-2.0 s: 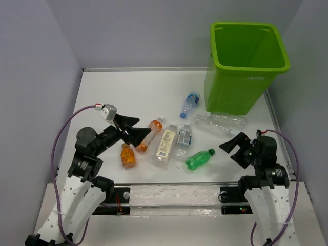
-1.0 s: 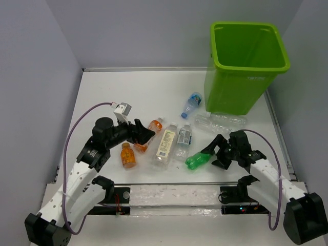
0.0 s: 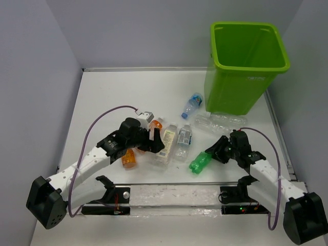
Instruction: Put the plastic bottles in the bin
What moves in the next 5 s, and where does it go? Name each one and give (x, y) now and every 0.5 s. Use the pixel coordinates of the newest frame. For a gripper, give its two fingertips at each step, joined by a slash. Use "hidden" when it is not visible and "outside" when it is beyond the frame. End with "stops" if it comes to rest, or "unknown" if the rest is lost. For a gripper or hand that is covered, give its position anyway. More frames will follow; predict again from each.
green plastic bottle: (202, 161) (218, 114) (235, 56) (248, 21) hidden hidden hidden hidden hidden hidden hidden
large clear bottle with cream label: (165, 146) (164, 146) (163, 145) (162, 142) (162, 131) (182, 122) (202, 117) (202, 116) (197, 112) (199, 94) (229, 51)
robot's left gripper: (150, 142)/(164, 146) (156, 141)/(171, 147) (156, 143)/(172, 149) (155, 143)/(168, 147) (154, 133)/(168, 136) (177, 113)/(189, 120) (196, 119)/(205, 129) (195, 118)/(205, 131) (181, 112)/(193, 125) (173, 109)/(188, 120) (169, 123)/(185, 129)
robot's right gripper: (205, 152)/(210, 156) (214, 124)/(219, 127) (237, 44)/(245, 45) (254, 16)/(266, 19) (244, 30)/(266, 35) (206, 93)/(214, 87) (205, 103)/(208, 94) (207, 96)/(209, 89) (209, 83)/(210, 81) (211, 72)/(213, 70) (282, 7)/(293, 11)

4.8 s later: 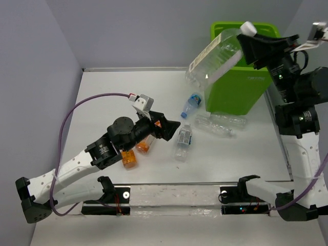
large clear bottle with cream label: (218, 57) (245, 42) hidden hidden hidden hidden hidden hidden hidden hidden hidden
clear bottle with blue and white label: (183, 142) (183, 142) (183, 142) (185, 138) (192, 132) (194, 118) (225, 66) hidden hidden hidden hidden
tall bottle with orange label: (151, 136) (151, 136) (151, 136) (151, 136) (151, 136) (151, 136) (151, 136) (151, 136) (152, 136) (160, 133) (178, 133)
robot's left gripper: (164, 114)/(180, 122) (169, 129)/(185, 134) (175, 139)/(190, 144) (175, 146)/(187, 149) (186, 138)/(197, 144) (189, 140)/(201, 148) (164, 126)/(180, 132) (142, 133)/(160, 134) (141, 133)/(158, 135) (150, 136)/(158, 138) (175, 133)/(181, 136)
robot's right gripper: (244, 31)/(250, 30) (257, 19)/(269, 22) (251, 40)/(273, 45) (213, 107)/(226, 107) (198, 133)/(205, 133) (187, 134)/(193, 134) (209, 46)/(222, 46) (237, 31)/(260, 34) (230, 74)/(248, 72) (199, 126)/(208, 127) (177, 130)/(185, 130)

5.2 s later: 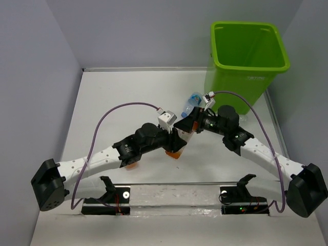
tall bottle with orange label: (186, 134) (206, 95) (260, 31) (229, 57) (222, 64) stops
small orange bottle: (128, 156) (128, 156) (128, 156) (128, 156) (128, 156) hidden hidden (173, 140) (176, 138) (212, 87) (262, 23)
robot's left gripper: (180, 138)/(186, 142) (157, 126)/(171, 131) (121, 146)/(138, 139) (119, 154)/(136, 148) (122, 157)/(139, 151) (133, 152)/(144, 149) (143, 150)/(155, 150) (166, 143)/(175, 147) (171, 144)/(179, 149) (160, 140)/(173, 147) (162, 117)/(179, 119)
robot's right gripper: (174, 125)/(181, 124) (182, 84)/(191, 83) (267, 5)/(285, 11) (235, 48)/(255, 53) (202, 97)/(216, 95) (195, 122)/(207, 119) (183, 128)/(195, 125) (171, 131)/(182, 132) (165, 135)/(171, 137) (174, 88)/(183, 86) (263, 1)/(284, 7)

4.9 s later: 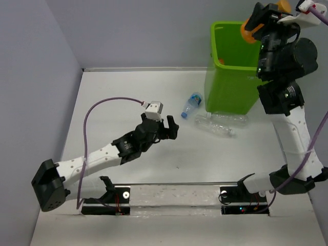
small bottle with blue cap: (192, 105) (192, 105) (191, 105) (176, 105) (176, 113) (182, 116) (217, 76) (241, 50) hidden hidden hidden
robot's left gripper: (161, 123)/(178, 125) (176, 105)/(191, 108) (182, 105)/(196, 108) (175, 107)/(180, 108) (174, 118)/(179, 119) (180, 124)/(185, 127) (173, 121)/(186, 126) (175, 134)/(188, 136) (163, 123)/(177, 128) (144, 118)/(161, 124) (136, 120)/(154, 125)
robot's right gripper: (256, 3)/(277, 8) (233, 33)/(256, 33) (214, 77)/(230, 75) (194, 104)/(208, 100) (181, 112)/(192, 110) (176, 113)/(185, 112) (190, 76)/(198, 75) (251, 12)/(275, 18) (227, 81)/(238, 77) (202, 128)/(216, 123) (204, 128)/(217, 120)

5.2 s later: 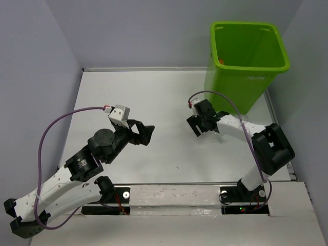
clear unlabelled bottle: (208, 128) (200, 108) (223, 45) (248, 23) hidden hidden hidden hidden hidden hidden hidden
clear unlabelled bottle: (227, 119) (227, 119) (227, 119) (227, 119) (227, 119) (227, 119) (226, 119) (226, 120) (229, 110) (236, 70) (242, 41)
robot's left gripper: (136, 120)/(154, 126) (133, 119)/(151, 124) (132, 116)/(150, 121) (133, 116)/(150, 122) (133, 117)/(150, 122) (134, 117)/(150, 123) (135, 117)/(152, 123) (135, 117)/(151, 122) (133, 116)/(150, 120) (127, 113)/(144, 117) (127, 113)/(144, 116)
robot's right gripper: (197, 131)/(210, 123) (182, 138)/(191, 130) (232, 24)/(252, 24) (236, 24)/(260, 26) (259, 91)/(267, 103) (244, 116)/(247, 131) (240, 116)/(240, 131) (237, 116)/(236, 124) (231, 112)/(234, 119) (269, 29)/(278, 34) (244, 32)/(263, 39)

